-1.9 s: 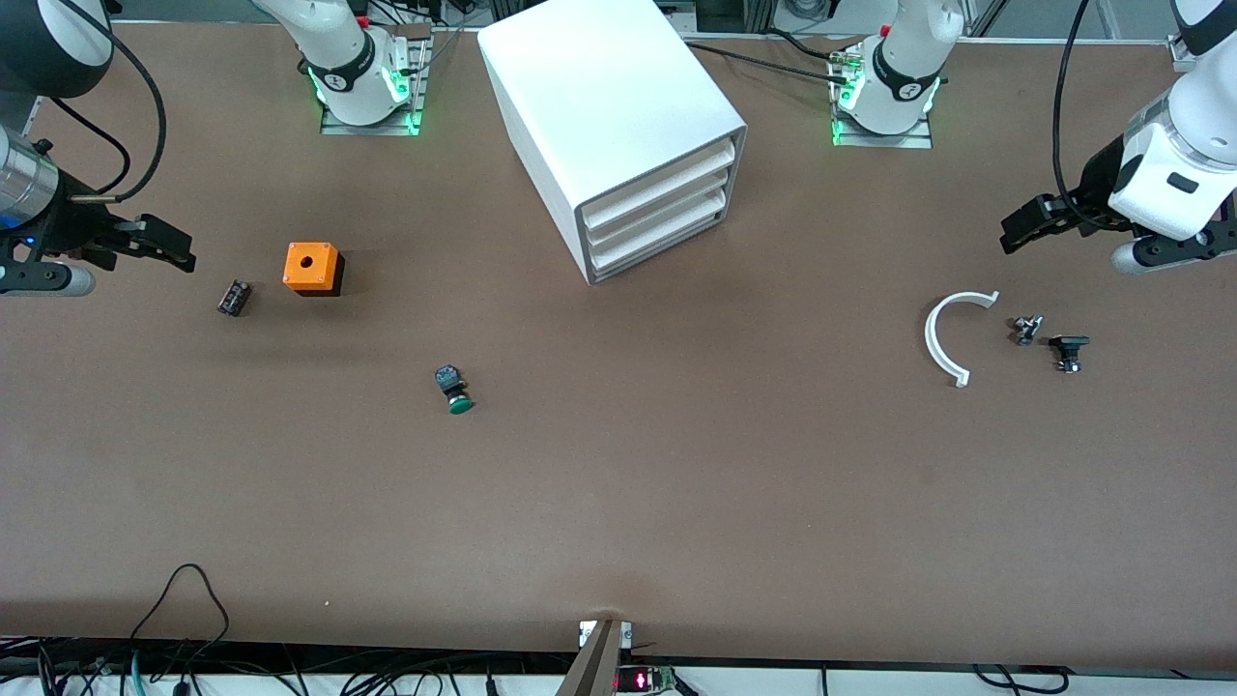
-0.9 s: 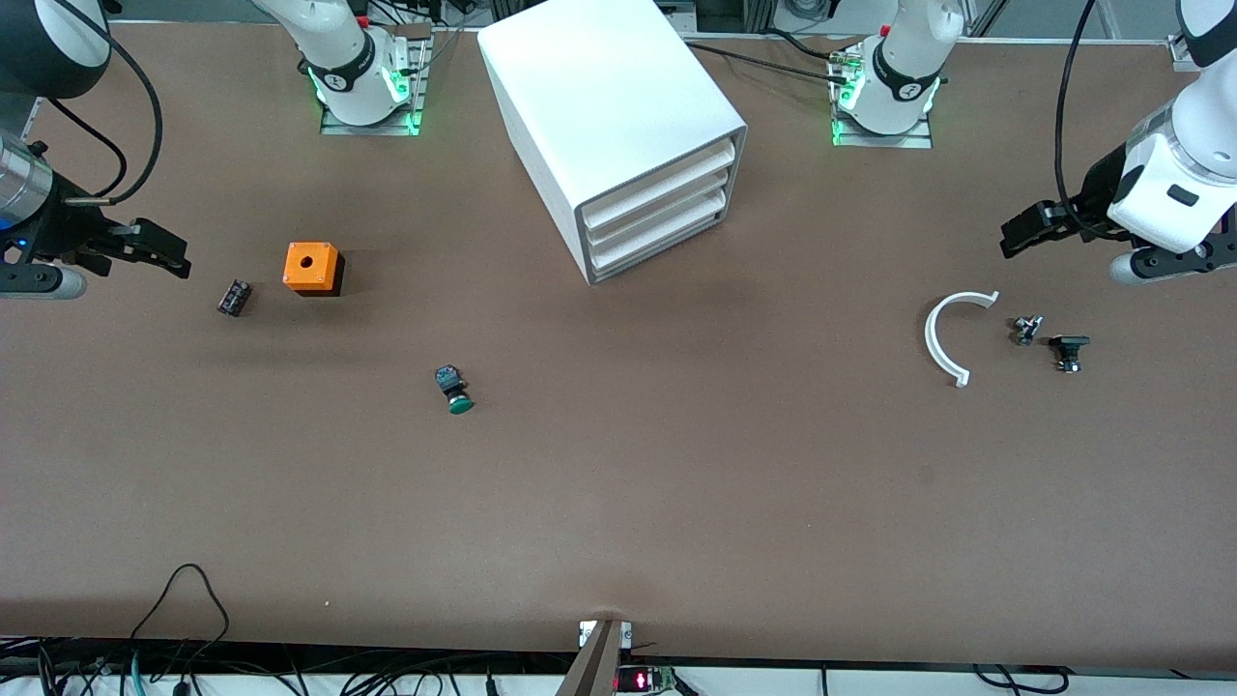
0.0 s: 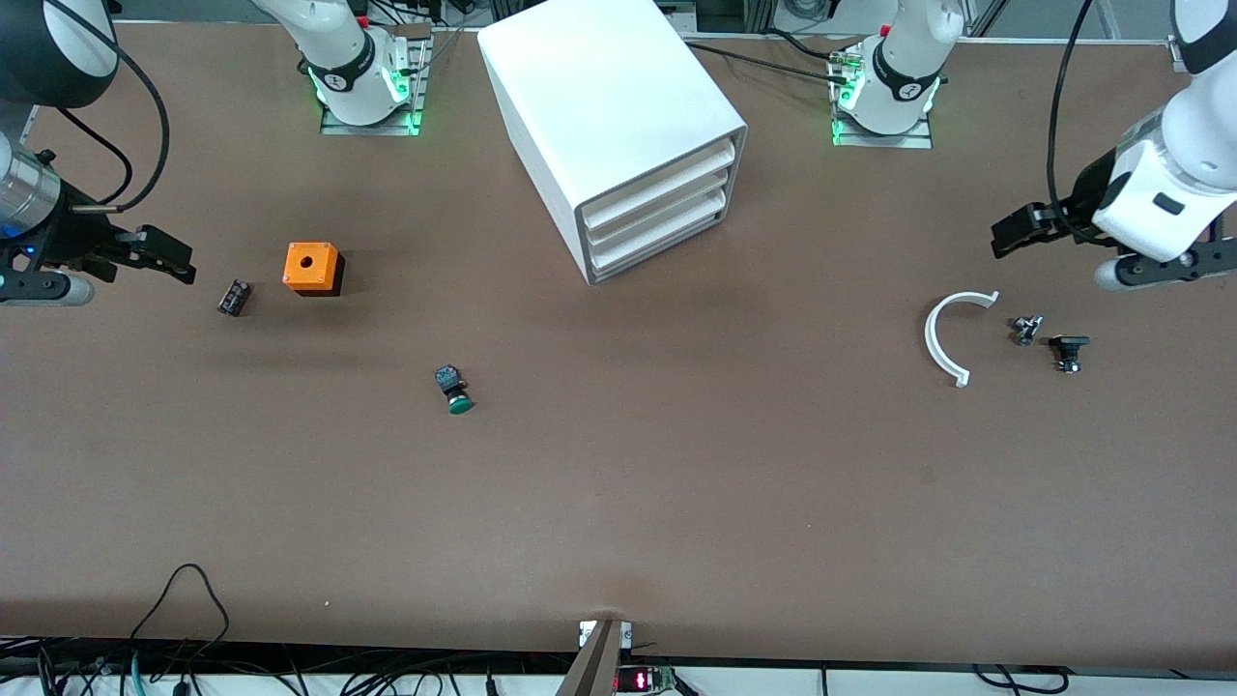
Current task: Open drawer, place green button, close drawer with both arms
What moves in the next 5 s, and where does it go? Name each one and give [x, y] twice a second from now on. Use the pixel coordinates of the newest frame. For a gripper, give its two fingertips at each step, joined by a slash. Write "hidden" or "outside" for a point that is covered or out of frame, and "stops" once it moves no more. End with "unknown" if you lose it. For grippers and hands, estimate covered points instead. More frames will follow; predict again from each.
green push button: [454, 391] [454, 391] [454, 391] [454, 391] [454, 391] [454, 391] [454, 391] [454, 391] [459, 394] [462, 409] [543, 374]
white drawer: [628, 195] [628, 195] [628, 195] [628, 195] [628, 195] [635, 203] [646, 217] [658, 231] [679, 258] stops
robot's left gripper: [996, 250]/[1069, 237] [942, 252]/[1011, 248] [871, 273]/[928, 271] [771, 268]/[813, 265] [727, 242]/[759, 252] [687, 226]/[714, 238] [675, 218]/[691, 226] [705, 256]/[713, 260] [732, 289]/[742, 294] [775, 315]/[812, 338] [940, 267]/[995, 302]
robot's right gripper: [116, 276]/[189, 278] [162, 296]/[231, 295] [270, 330]/[328, 324] [357, 366]/[407, 344] [393, 379]/[437, 351] [415, 387]/[457, 360] [418, 386]/[459, 363] [435, 382]/[474, 360] [447, 381]/[466, 370] [447, 398]/[466, 385] [518, 379]/[533, 358]

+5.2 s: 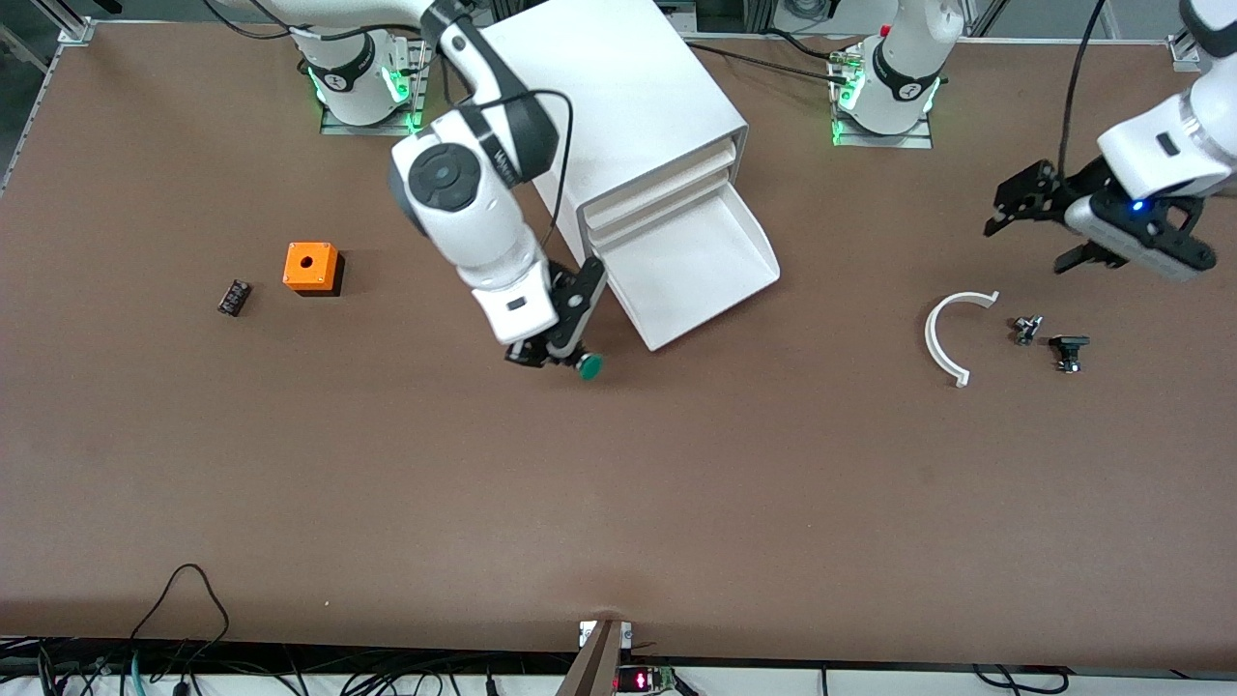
green push button: [576, 360] [658, 289] [679, 271] [681, 272] stops
robot's left gripper: [989, 232]/[1053, 266] [1025, 220]/[1099, 241] [1021, 222]/[1095, 241] [1030, 227]/[1103, 244] [1032, 231]/[1106, 248] [1031, 232]/[1105, 249] [1031, 232]/[1105, 249] [1032, 232]/[1106, 249] [1031, 234]/[1105, 251] [1032, 252]/[1106, 269] [1034, 278]/[1109, 296]
robot's right gripper: [554, 360]/[566, 337] [640, 301]/[637, 279] [659, 291]/[650, 272] [663, 289]/[652, 271] [673, 294]/[659, 269] [677, 308]/[660, 265] [640, 341]/[641, 290] [564, 341]/[593, 286] [481, 334]/[538, 300] [377, 331]/[444, 327] [188, 337]/[256, 344]

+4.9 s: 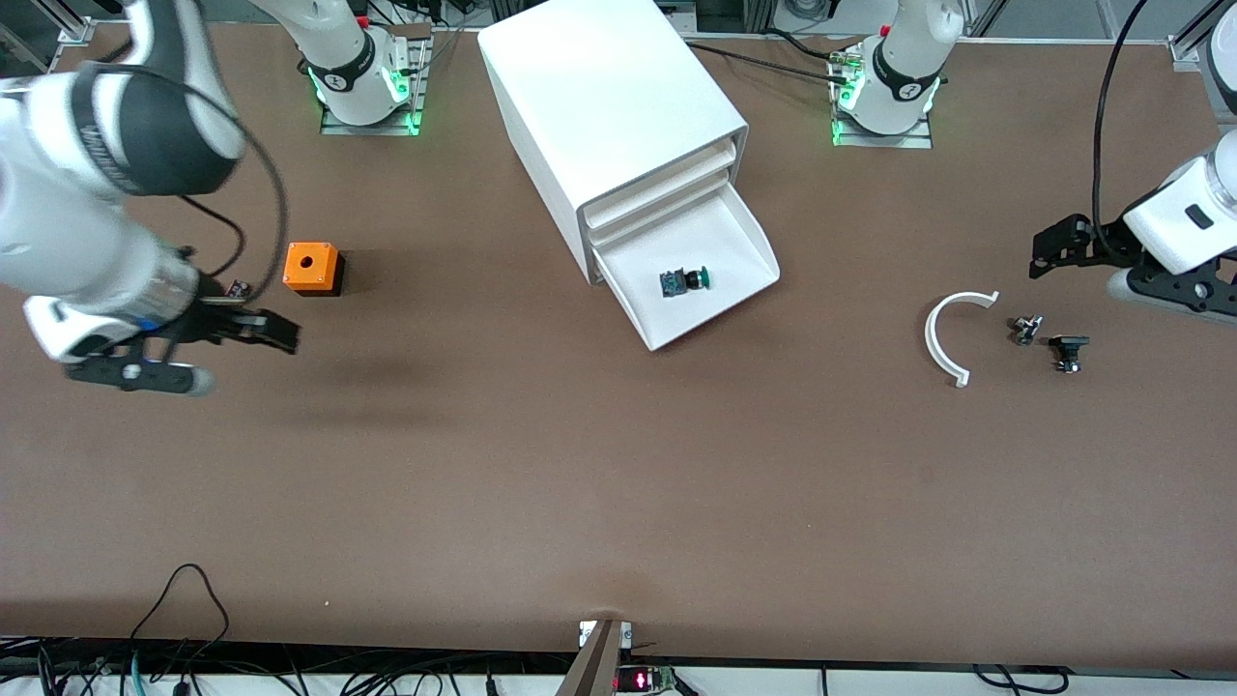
white drawer: [682, 263] [682, 263] [682, 263] [682, 263] [682, 263] [669, 246] [643, 213] [630, 197] stops
robot's left gripper: [1034, 272]/[1110, 289] [952, 329]/[1018, 344] [781, 374]/[834, 371] [748, 345]/[794, 329] [722, 322]/[767, 304] [705, 305]/[750, 288] [674, 259]/[720, 248] [673, 257]/[720, 246] [688, 274]/[736, 260] [846, 301]/[905, 299] [985, 228]/[1059, 227]
robot's right gripper: [220, 338]/[288, 347] [117, 292]/[187, 299] [104, 255]/[175, 261] [106, 232]/[178, 236] stops

